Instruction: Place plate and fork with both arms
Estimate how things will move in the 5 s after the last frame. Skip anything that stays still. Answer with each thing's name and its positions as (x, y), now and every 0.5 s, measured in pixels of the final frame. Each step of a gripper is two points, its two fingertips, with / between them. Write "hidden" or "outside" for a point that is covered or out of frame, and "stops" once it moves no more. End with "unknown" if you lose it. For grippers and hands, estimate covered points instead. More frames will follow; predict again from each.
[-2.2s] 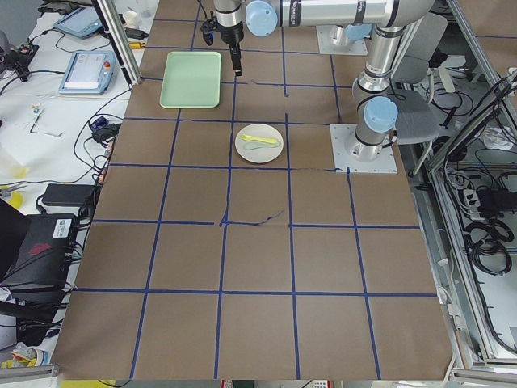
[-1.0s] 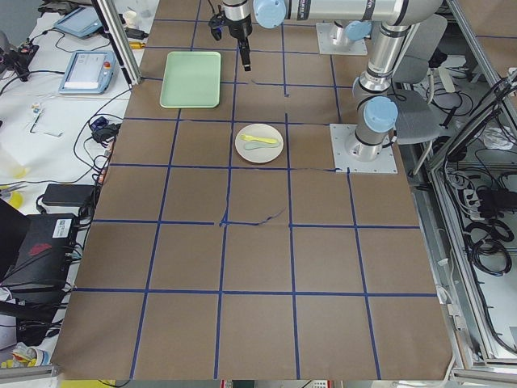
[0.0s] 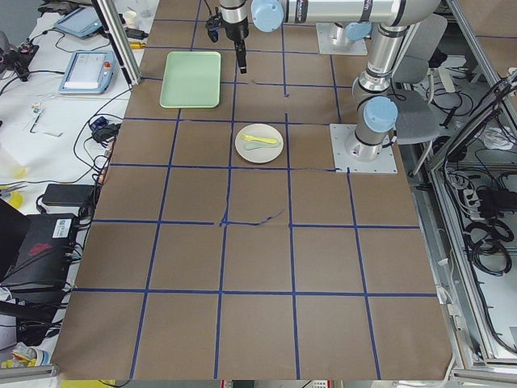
white round plate: (259, 143) (259, 143) (259, 143) (259, 143) (259, 143) (257, 143) (250, 136) (237, 121) (215, 93) (203, 82) (195, 76)
yellow plastic fork: (259, 139) (259, 139) (259, 139) (259, 139) (259, 139) (257, 140) (250, 133) (240, 123) hidden hidden hidden
pale green spoon: (259, 146) (259, 146) (259, 146) (259, 146) (259, 146) (257, 146) (250, 140) (240, 129) hidden hidden hidden
robot's left gripper: (244, 73)/(241, 57) (240, 87)/(238, 70) (240, 136)/(238, 118) (254, 164)/(252, 145) (259, 168)/(259, 152) (258, 165)/(258, 161) (253, 161)/(253, 160) (240, 143)/(240, 142) (217, 109)/(217, 108) (198, 91)/(198, 90) (192, 89)/(192, 88)
robot's right gripper: (244, 0)/outside (244, 1)/outside (245, 6)/outside (247, 11)/outside stops

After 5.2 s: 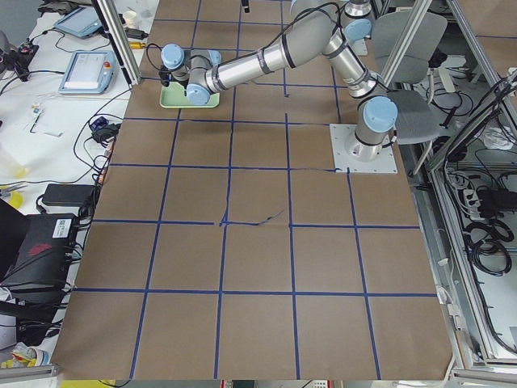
robot's left gripper: (192, 90)/(192, 89) (195, 91)/(195, 91) (194, 95)/(194, 86) (191, 101)/(193, 84) (214, 92)/(214, 76) (225, 94)/(225, 78) (229, 94)/(229, 78) (232, 93)/(232, 77) stops
robot's right gripper: (247, 13)/(247, 0) (247, 15)/(247, 2) (246, 15)/(246, 3) (230, 20)/(231, 8) (214, 33)/(216, 23) (204, 51)/(204, 44) (203, 63)/(203, 57) (200, 70)/(199, 65) (199, 72)/(199, 69) (200, 74)/(200, 71) (201, 76)/(200, 72)

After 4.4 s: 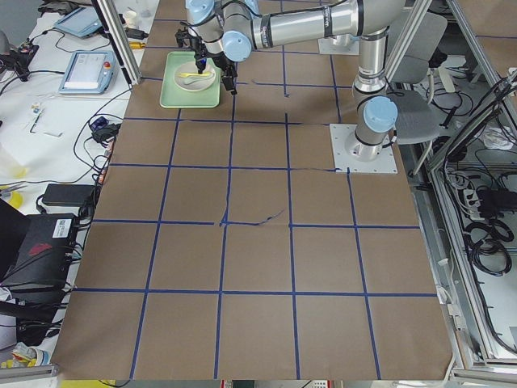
yellow plastic fork: (195, 74) (194, 74) (194, 74) (194, 74) (191, 64) (187, 55) (189, 56) (191, 59) stops
robot's left gripper: (235, 95)/(235, 79) (235, 95)/(235, 79) (235, 95)/(235, 79) (235, 95)/(235, 79) (235, 95)/(235, 79) (235, 95)/(235, 79) (235, 95)/(235, 79) (235, 97)/(236, 81) (234, 96)/(235, 80) (229, 89)/(229, 73) (231, 84)/(231, 68)
robot's right gripper: (200, 74)/(199, 70) (201, 75)/(200, 72) (201, 77)/(201, 73) (201, 75)/(201, 73) (199, 70)/(199, 68) (195, 58)/(195, 55) (196, 58)/(197, 56) (199, 61)/(199, 58) (202, 54)/(203, 45) (216, 23)/(217, 11) (235, 5)/outside

